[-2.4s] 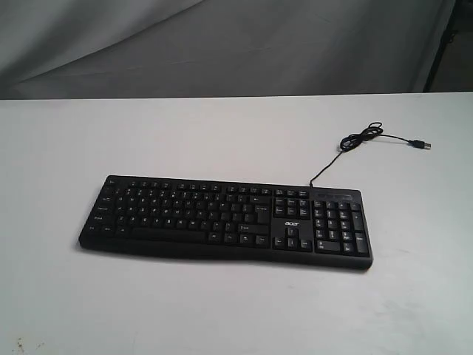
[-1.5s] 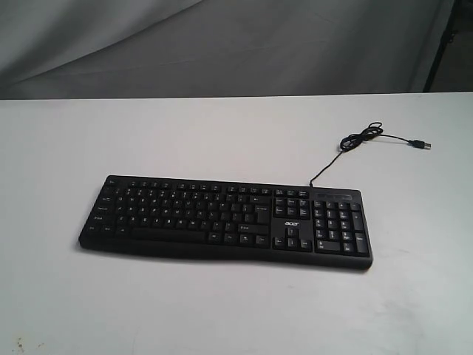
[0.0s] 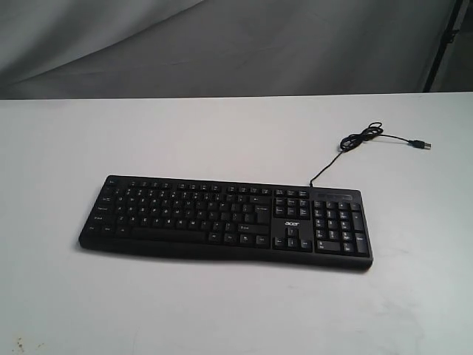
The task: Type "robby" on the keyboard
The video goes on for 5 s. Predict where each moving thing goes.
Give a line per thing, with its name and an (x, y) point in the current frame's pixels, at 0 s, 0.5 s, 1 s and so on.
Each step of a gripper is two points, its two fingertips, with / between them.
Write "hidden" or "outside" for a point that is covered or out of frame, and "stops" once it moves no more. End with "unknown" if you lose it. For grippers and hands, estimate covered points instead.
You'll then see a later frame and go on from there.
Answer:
robot's right gripper: outside outside (321, 22)/(321, 22) (233, 64)/(233, 64) (150, 126)/(150, 126) (130, 153)/(130, 153) (141, 176)/(141, 176) (145, 184)/(145, 184) (145, 183)/(145, 183) (147, 189)/(147, 189) (148, 191)/(148, 191)

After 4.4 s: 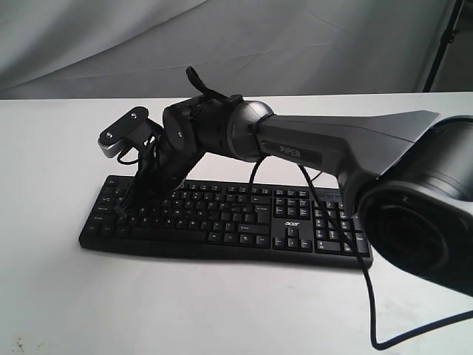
robot's right gripper: (147, 189)/(147, 189) (148, 191)/(148, 191) (147, 189)/(147, 189) (150, 195)/(150, 195) (143, 170)/(143, 170) (173, 178)/(173, 178) (210, 182)/(210, 182) (203, 186)/(203, 186) (205, 196)/(205, 196) stops

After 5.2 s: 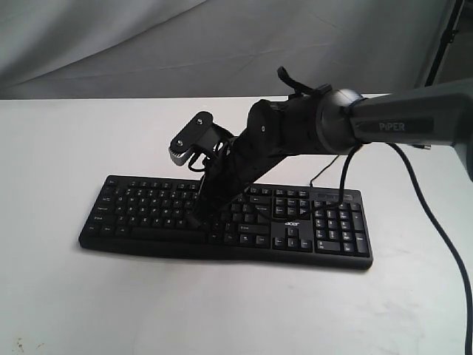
robot's right gripper: (205, 194)/(205, 194) (205, 195)/(205, 195) (204, 193)/(204, 193) (187, 184)/(187, 184) (165, 201)/(165, 201) (162, 207)/(162, 207) (162, 211)/(162, 211) (159, 211)/(159, 211) (159, 207)/(159, 207) (162, 216)/(162, 216) (158, 206)/(158, 206)

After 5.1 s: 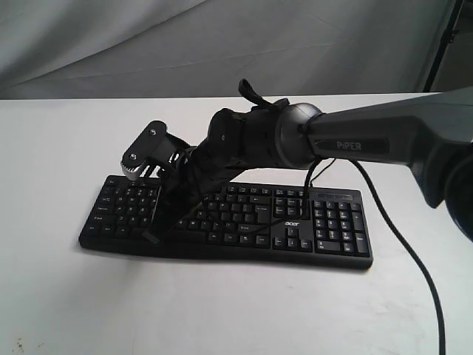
robot's right gripper: (158, 206)/(158, 206) (162, 215)/(162, 215) (154, 195)/(154, 195) (161, 185)/(161, 185) (163, 184)/(163, 184) (176, 183)/(176, 183) (176, 196)/(176, 196) (171, 192)/(171, 192) (179, 143)/(179, 143) (239, 47)/(239, 47) (354, 70)/(354, 70)

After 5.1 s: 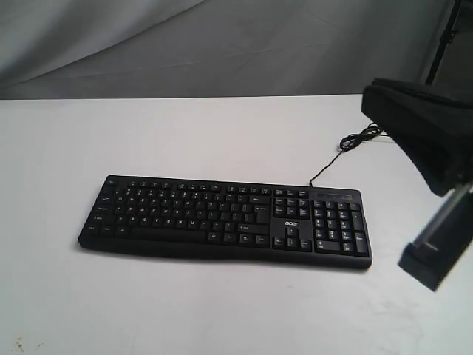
robot's right gripper: (379, 90)/(379, 90) (400, 176)/(400, 176) (437, 117)/(437, 117) outside outside outside outside outside outside outside outside

